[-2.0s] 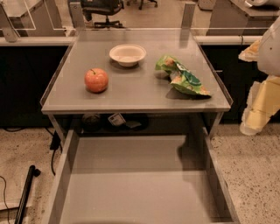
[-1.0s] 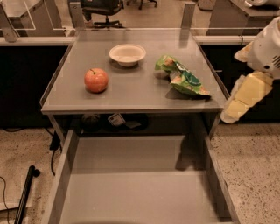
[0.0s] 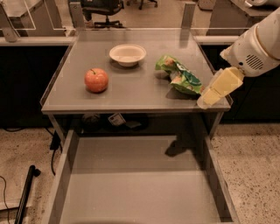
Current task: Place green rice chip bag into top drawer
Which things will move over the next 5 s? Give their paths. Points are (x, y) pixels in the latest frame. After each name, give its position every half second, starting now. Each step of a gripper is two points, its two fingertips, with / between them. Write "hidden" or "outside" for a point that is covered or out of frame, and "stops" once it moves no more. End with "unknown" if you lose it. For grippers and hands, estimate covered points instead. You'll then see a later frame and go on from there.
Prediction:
green rice chip bag: (182, 77) (182, 77) (182, 77) (182, 77) (182, 77) (182, 77) (182, 77) (180, 77) (179, 77) (173, 81) (173, 82)
robot gripper: (201, 105)/(220, 55) (194, 103)/(215, 53) (181, 96)/(206, 50) (173, 92)/(199, 52) (165, 91)/(191, 55) (159, 94)/(182, 60) (156, 96)/(178, 64) (158, 93)/(175, 67) (161, 89)/(172, 71) (165, 83)/(168, 77) (165, 82)/(168, 77)

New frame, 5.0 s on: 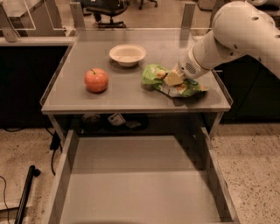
green rice chip bag: (173, 82) (177, 81) (181, 80) (186, 80) (193, 83) (197, 93) (193, 109) (190, 112) (178, 121) (160, 151) (148, 159)
robot gripper: (165, 82)/(168, 77) (170, 78)/(172, 73) (174, 75)/(177, 69) (179, 73)/(182, 67) (187, 75)/(190, 69) (191, 84)/(195, 77) (189, 98)/(192, 91) (185, 102)/(189, 95) (173, 112)/(177, 105) (156, 143)/(159, 135) (143, 154)/(146, 146)

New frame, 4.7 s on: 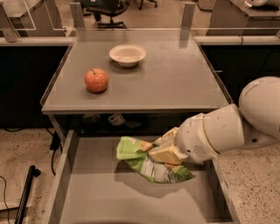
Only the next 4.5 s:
green rice chip bag: (154, 161) (145, 159) (142, 156) (141, 158) (136, 170) (136, 171) (136, 172) (135, 173) stops
robot gripper: (150, 154)/(153, 145) (140, 154)/(143, 146) (138, 152)/(140, 144) (136, 154)/(139, 147) (131, 167)/(133, 160) (131, 169)/(133, 161) (131, 171)/(133, 163) (131, 176)/(135, 162) (130, 188)/(143, 153) (129, 196)/(147, 147)

